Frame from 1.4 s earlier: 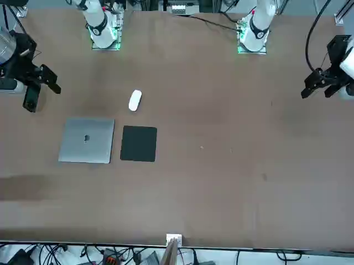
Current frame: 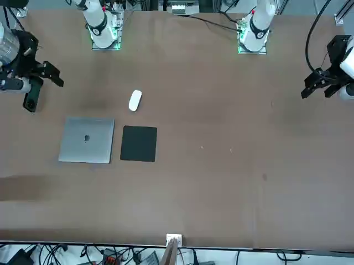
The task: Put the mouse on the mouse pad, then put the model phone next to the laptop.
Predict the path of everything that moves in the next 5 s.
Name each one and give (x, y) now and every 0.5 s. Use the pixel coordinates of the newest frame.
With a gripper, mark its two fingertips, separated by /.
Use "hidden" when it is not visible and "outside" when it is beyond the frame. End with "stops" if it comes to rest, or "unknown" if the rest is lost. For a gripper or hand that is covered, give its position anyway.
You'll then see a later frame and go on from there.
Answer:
left gripper: (62, 85)/(40, 84) (82, 86)/(63, 85) (102, 87)/(85, 86) (122, 88)/(107, 87) (133, 101)/(122, 97) (141, 104)/(129, 99) stops

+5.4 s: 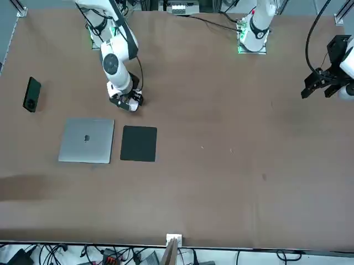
white computer mouse: (135, 101) (134, 105) (131, 123) (134, 140) (136, 146) stops
left gripper: (141, 104)/(130, 100) (141, 105)/(128, 103) (138, 123)/(125, 122) (140, 137)/(128, 137) (143, 142)/(131, 142) (144, 144)/(132, 144) (145, 144)/(131, 144) (132, 143)/(118, 142) (105, 139)/(93, 137) (55, 131)/(49, 135) (25, 114)/(18, 116)

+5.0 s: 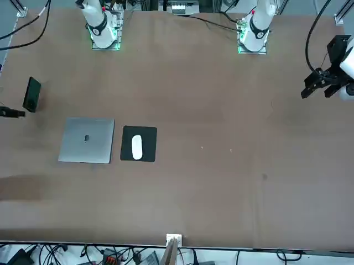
dark green model phone: (32, 94) (32, 94) (32, 94) (32, 94) (31, 94) (29, 94) (27, 99) (33, 112) (46, 128) (49, 130) (51, 132)
left gripper: (25, 114)/(18, 116) (25, 95)/(20, 94) (29, 91)/(25, 95) (34, 90)/(31, 95) (37, 92)/(33, 94) (37, 92)/(33, 93) (35, 96)/(32, 97) (41, 109)/(38, 110) (52, 125)/(49, 126) (55, 128)/(52, 129) (58, 129)/(54, 130)

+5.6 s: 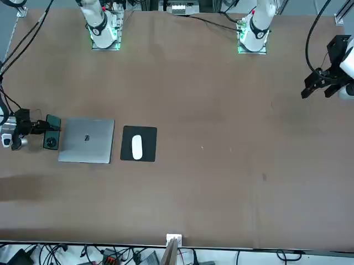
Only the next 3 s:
left gripper: (60, 129)/(56, 130) (48, 128)/(38, 134) (20, 119)/(6, 125) (32, 117)/(16, 122) (41, 114)/(24, 117) (48, 110)/(29, 112) (54, 105)/(34, 106)

